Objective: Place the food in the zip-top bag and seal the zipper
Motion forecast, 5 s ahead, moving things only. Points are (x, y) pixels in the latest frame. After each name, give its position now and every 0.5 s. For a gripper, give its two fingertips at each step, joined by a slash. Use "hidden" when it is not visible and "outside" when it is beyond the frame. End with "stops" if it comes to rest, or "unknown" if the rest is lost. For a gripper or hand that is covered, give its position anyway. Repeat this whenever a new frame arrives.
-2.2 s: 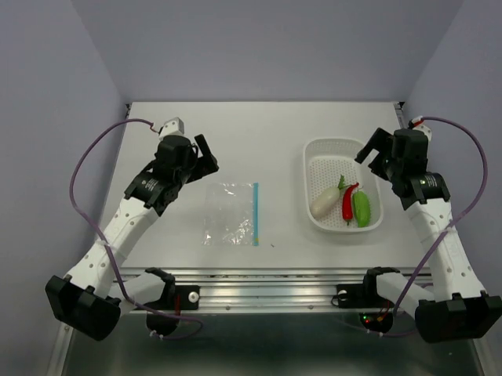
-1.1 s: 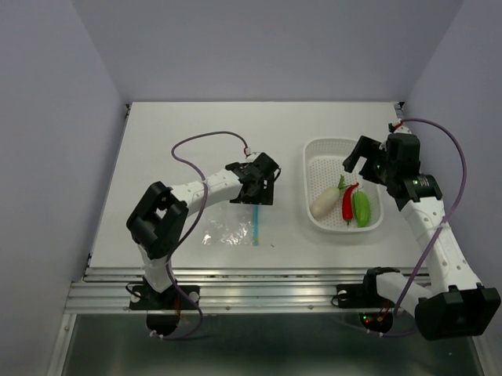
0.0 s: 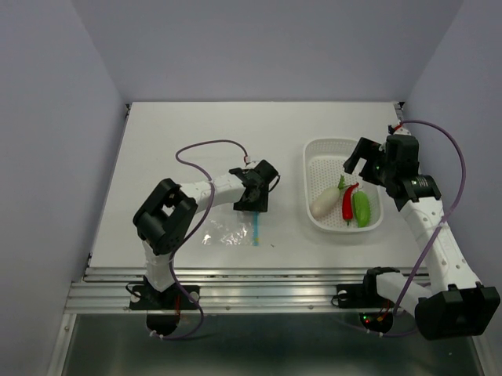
clear zip-top bag: (231, 214) (230, 215) (229, 214) (250, 193) (251, 193) (252, 193) (254, 193) (254, 191) (252, 186) (255, 184) (258, 186)
robot's left gripper: (244, 210)/(260, 211) (252, 211)/(255, 211) (253, 209)/(253, 209) (260, 183)/(260, 183) (259, 184)/(259, 184) (258, 183)/(258, 183) (258, 184)/(258, 184) (242, 175)/(242, 175) (221, 167)/(221, 167) (233, 167)/(233, 167) (246, 174)/(246, 174)
robot's right gripper: (345, 163)/(370, 173) (345, 163)/(370, 173) (338, 166)/(362, 173) (278, 187)/(299, 182) (256, 182)/(279, 176) (259, 174)/(284, 170) (258, 176)/(275, 174) (272, 179)/(272, 179) (280, 171)/(280, 171) (280, 170)/(284, 168) (255, 153)/(270, 149)

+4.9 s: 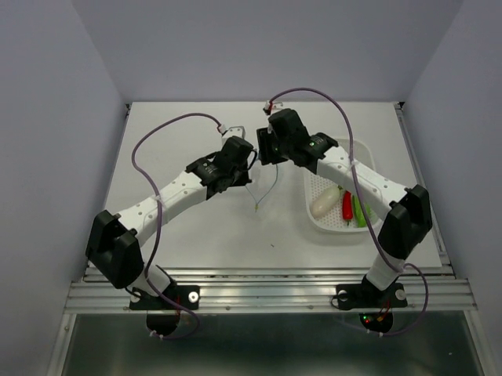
white radish with green leaves: (326, 201) (326, 201) (326, 201) (326, 200) (327, 193) (321, 163) (282, 148) (269, 160) (270, 174) (268, 178) (263, 187)
robot's left gripper: (244, 176)/(244, 176) (247, 171)/(247, 171) (248, 170)/(248, 170) (250, 171)/(250, 171) (250, 172)/(250, 172) (251, 173)/(251, 173) (254, 173)/(254, 173) stops
robot's right gripper: (259, 156)/(271, 154) (288, 134)/(316, 136) (324, 180)/(349, 191) (320, 190)/(341, 203) (323, 191)/(337, 199) (312, 154)/(328, 156) (270, 147)/(286, 143) (260, 160)/(275, 155) (262, 173)/(277, 168) (259, 180)/(276, 174) (258, 176)/(277, 171)

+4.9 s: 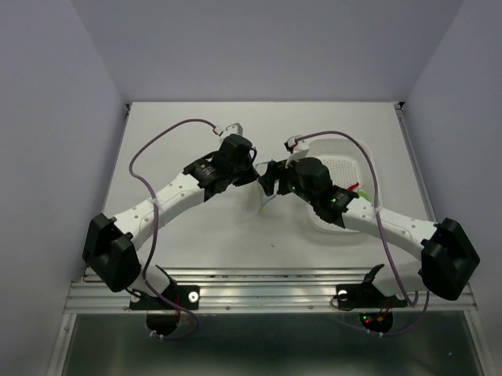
green pepper: (361, 208) (361, 208) (361, 208) (361, 208) (362, 209) (362, 209) (361, 206) (361, 177) (319, 157) (278, 162) (270, 168)
robot's right gripper: (258, 178)/(276, 172) (281, 164)/(305, 167) (334, 184)/(362, 192) (349, 195)/(376, 201) (352, 202)/(373, 205) (354, 207)/(372, 210) (354, 207)/(369, 210) (358, 175)/(373, 179) (311, 158)/(323, 158) (273, 161)/(285, 162) (264, 170)/(276, 172)

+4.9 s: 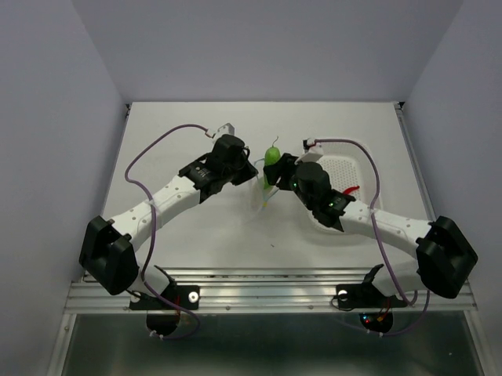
green pepper: (271, 166) (266, 174) (262, 178) (249, 196) (252, 197) (253, 197) (250, 200) stops
red chili pepper: (342, 203) (342, 203) (342, 203) (342, 203) (342, 203) (342, 203) (342, 203) (342, 203) (334, 183) (319, 165) (288, 157)
robot's right gripper: (265, 166)/(277, 168) (260, 176)/(272, 178) (255, 179)/(268, 182) (252, 178)/(272, 183) (282, 157)/(307, 166) (339, 179)/(362, 193) (336, 189)/(356, 202) (338, 195)/(351, 203) (344, 190)/(349, 193) (313, 159)/(319, 160) (276, 148)/(282, 149)

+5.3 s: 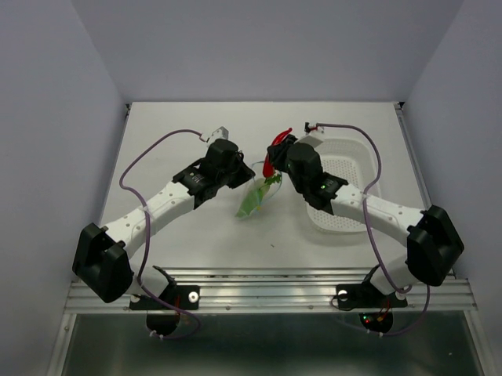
clear zip-top bag: (259, 187) (258, 186) (255, 184) (252, 181) (250, 181) (252, 180) (256, 181) (257, 184) stops
white radish with green leaves: (260, 189) (259, 188) (257, 185) (254, 183) (252, 182) (253, 182) (256, 182) stops
green pepper: (250, 202) (250, 201) (249, 199) (244, 194) (239, 190) (241, 191) (247, 195) (248, 201) stops
red chili pepper: (273, 153) (264, 164) (260, 174) (256, 182) (254, 184) (257, 185) (262, 185) stops
robot's right gripper: (270, 146)/(275, 149) (261, 157)/(266, 160) (257, 168)/(262, 171) (253, 176)/(258, 179) (244, 180)/(261, 186) (247, 175)/(269, 181) (254, 169)/(279, 176) (259, 164)/(284, 171) (279, 156)/(300, 164) (278, 171)/(294, 177) (276, 177)/(289, 182)

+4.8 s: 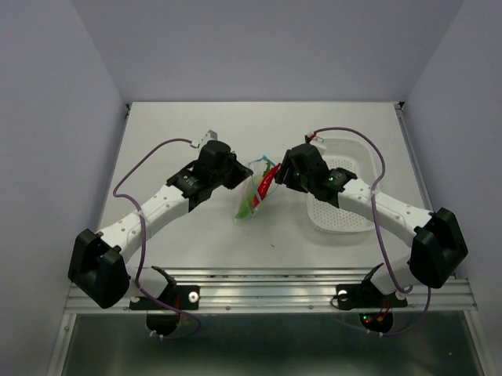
clear zip-top bag: (257, 186) (256, 187) (256, 192) (257, 191) (261, 191) (263, 190) (264, 190) (263, 190) (263, 189) (263, 186) (267, 181)
white radish with green leaves: (257, 185) (256, 186) (255, 190) (257, 190) (262, 189) (264, 187) (265, 187) (264, 187) (263, 185) (264, 183) (270, 179)
green pepper: (247, 204) (246, 205) (245, 210) (248, 209) (254, 210) (263, 208) (266, 209) (266, 208) (269, 204) stops
red chili pepper: (265, 186) (264, 187) (263, 190) (266, 190) (269, 191) (267, 189) (264, 191) (259, 194) (256, 196) (256, 192) (260, 177)
robot's left gripper: (252, 172)/(252, 172) (251, 173)/(251, 173) (252, 177)/(252, 177) (253, 176)/(253, 176) (249, 185)/(257, 180) (239, 171)/(263, 163) (249, 169)/(270, 167) (258, 168)/(262, 167) (257, 179)/(258, 179) (257, 170)/(271, 169) (241, 193)/(264, 198)
robot's right gripper: (276, 175)/(290, 180) (276, 179)/(288, 183) (273, 178)/(279, 180) (274, 184)/(277, 185) (277, 185)/(277, 185) (274, 175)/(274, 175) (271, 177)/(271, 177) (270, 177)/(270, 177) (270, 175)/(270, 175) (273, 172)/(273, 172) (279, 171)/(279, 171)

